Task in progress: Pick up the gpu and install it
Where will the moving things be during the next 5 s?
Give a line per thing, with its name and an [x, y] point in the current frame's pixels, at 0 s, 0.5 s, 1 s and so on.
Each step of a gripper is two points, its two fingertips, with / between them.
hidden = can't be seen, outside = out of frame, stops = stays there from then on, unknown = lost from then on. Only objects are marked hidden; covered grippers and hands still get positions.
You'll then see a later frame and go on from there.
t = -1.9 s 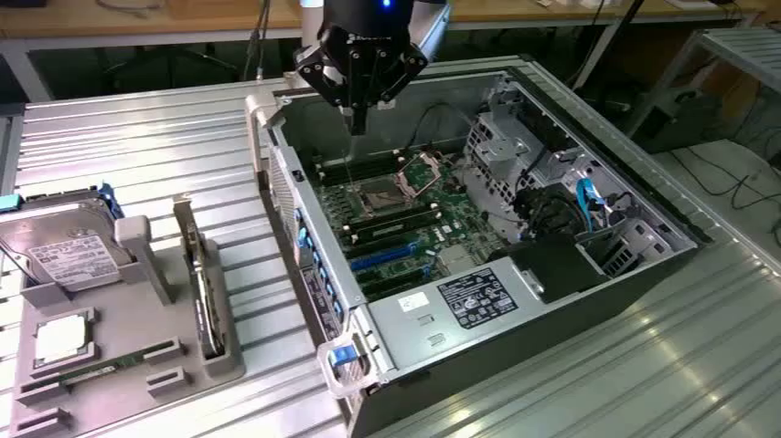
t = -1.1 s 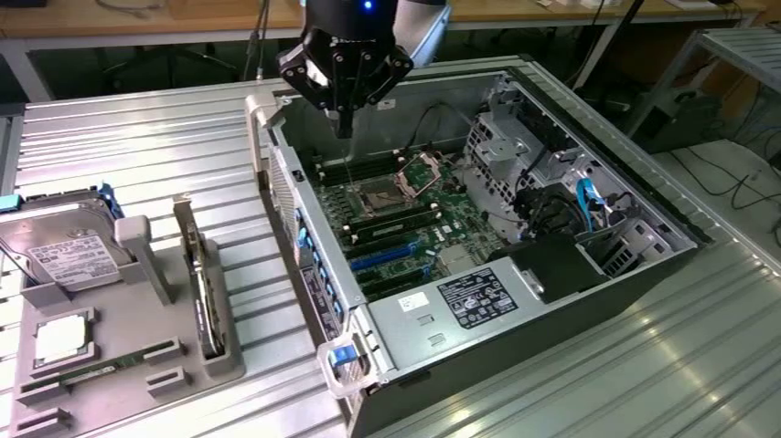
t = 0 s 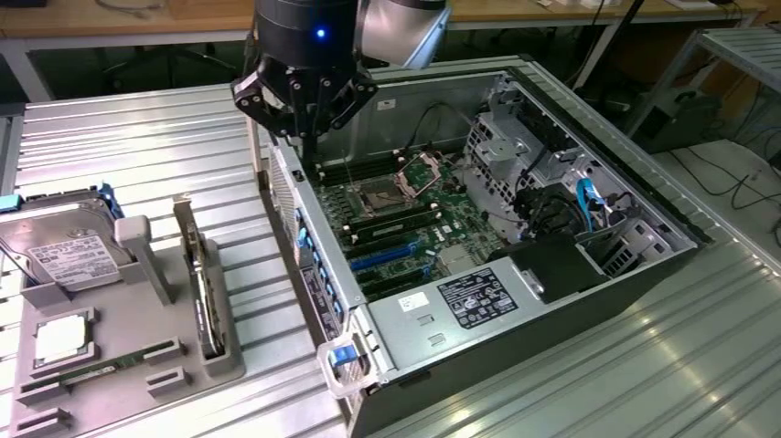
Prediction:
gripper: [313, 152]/[313, 152] [303, 161]/[303, 161] [297, 167]/[296, 167] [292, 172]/[291, 172] [288, 178]/[288, 178] [277, 183]/[276, 183] [268, 186]/[268, 186] [262, 188]/[261, 188] [258, 190]/[257, 190] [251, 192]/[251, 192] [248, 193]/[247, 193]

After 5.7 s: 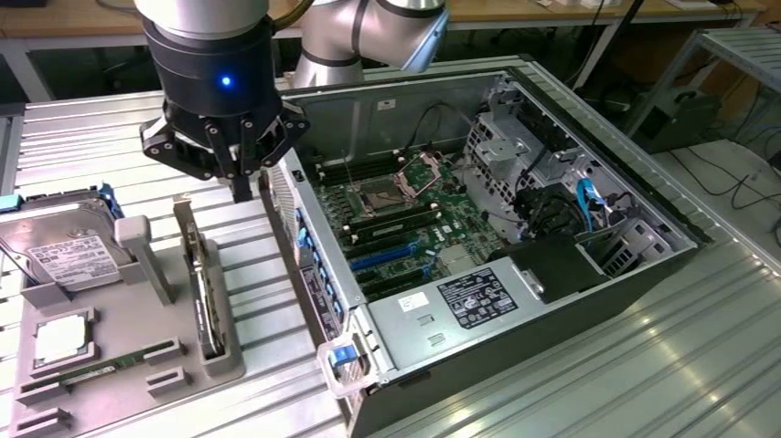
gripper: [243, 194]/[243, 194] [239, 196]/[238, 196] [231, 202]/[230, 202] [222, 209]/[222, 209] [212, 216]/[212, 216] [200, 224]/[199, 225] [188, 232]/[187, 232] [176, 242]/[175, 242] stops

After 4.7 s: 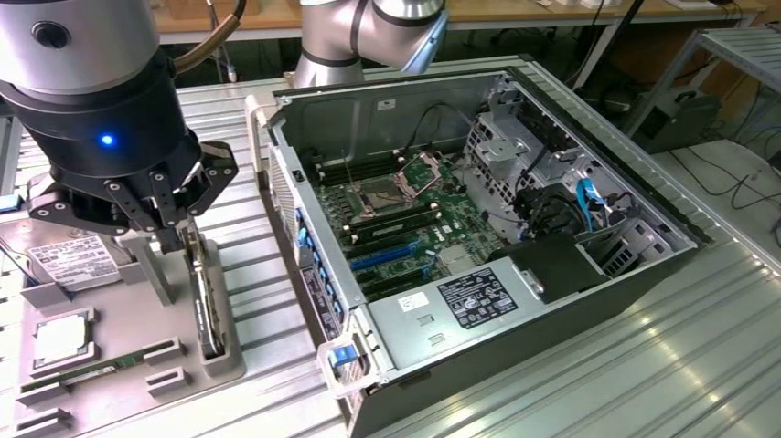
gripper: [174, 243]/[173, 244] [182, 241]/[165, 246] [193, 237]/[152, 249] [203, 233]/[139, 251] [202, 230]/[139, 247] [200, 218]/[138, 235] [201, 220]/[139, 237] [201, 223]/[140, 239] [202, 227]/[141, 243] [203, 234]/[143, 251] [205, 241]/[145, 258]

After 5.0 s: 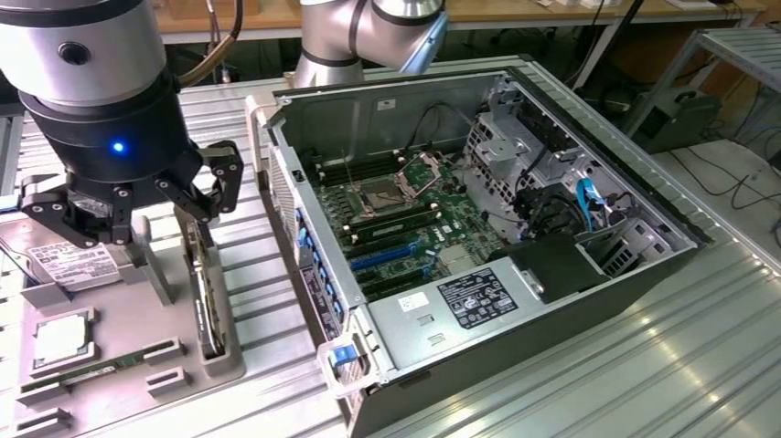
gripper: [205, 241]/[145, 258] [205, 244]/[146, 261] [207, 249]/[148, 266] [210, 254]/[152, 270] [212, 258]/[156, 275] [213, 262]/[158, 278] [214, 259]/[160, 276] stops

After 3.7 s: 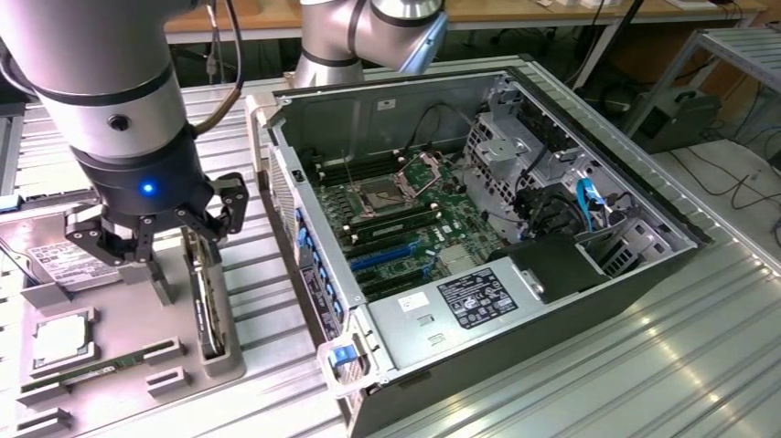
gripper: [214, 257]/[162, 273] [214, 257]/[163, 272] [215, 258]/[165, 273] [216, 262]/[167, 277] [218, 268]/[169, 283] [220, 273]/[171, 288] [221, 277]/[173, 292] [222, 282]/[175, 297] [224, 288]/[177, 303] stops

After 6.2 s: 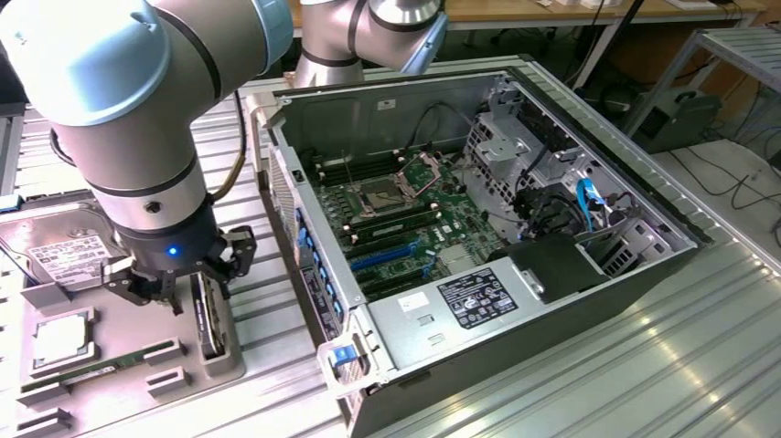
gripper: [226, 294]/[180, 308] [217, 298]/[190, 306] [217, 298]/[190, 306] [217, 298]/[190, 306] [217, 297]/[190, 306] [223, 295]/[183, 307] [224, 299]/[184, 311] [224, 299]/[184, 312] [220, 301]/[189, 311] [217, 302]/[192, 310] [214, 304]/[196, 309]

